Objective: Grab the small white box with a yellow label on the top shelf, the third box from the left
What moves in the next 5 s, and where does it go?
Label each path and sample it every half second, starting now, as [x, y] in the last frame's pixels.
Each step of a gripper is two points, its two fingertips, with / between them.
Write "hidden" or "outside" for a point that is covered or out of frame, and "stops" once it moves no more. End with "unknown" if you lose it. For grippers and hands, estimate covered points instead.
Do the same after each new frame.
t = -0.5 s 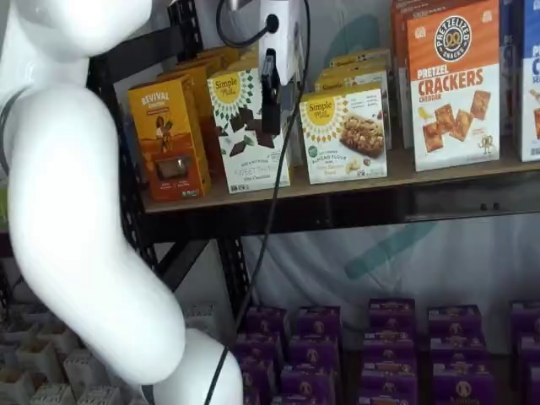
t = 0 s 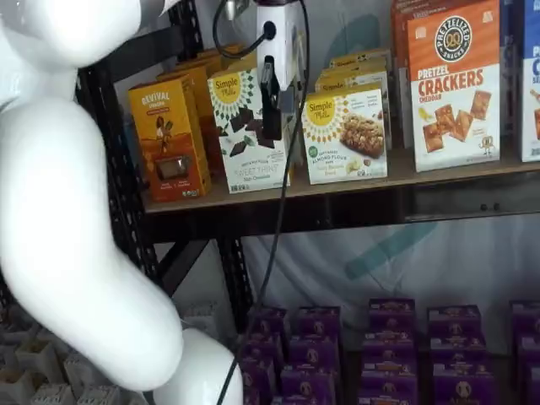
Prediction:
gripper: [274, 137]/[286, 113] [274, 118]/[288, 85] [301, 117]/[311, 82] [313, 121]/[321, 88] [316, 122]/[324, 91] [317, 126]/[324, 100] [321, 128]/[328, 107] [319, 133]/[326, 110] [319, 136]/[325, 114] [317, 136]/[322, 118] [317, 134]/[321, 121]

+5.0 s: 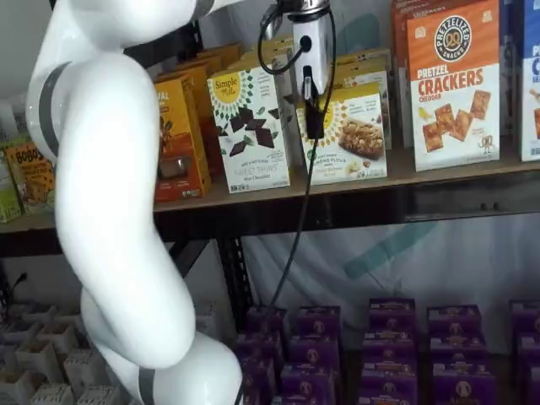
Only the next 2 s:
white and yellow snack bar box: [342, 136] [342, 136] [342, 137] [334, 141] [326, 145]
gripper: [317, 134]/[321, 121] [317, 133]/[320, 122] [317, 132]/[319, 124] [310, 131]/[313, 124] [300, 136]/[303, 129]

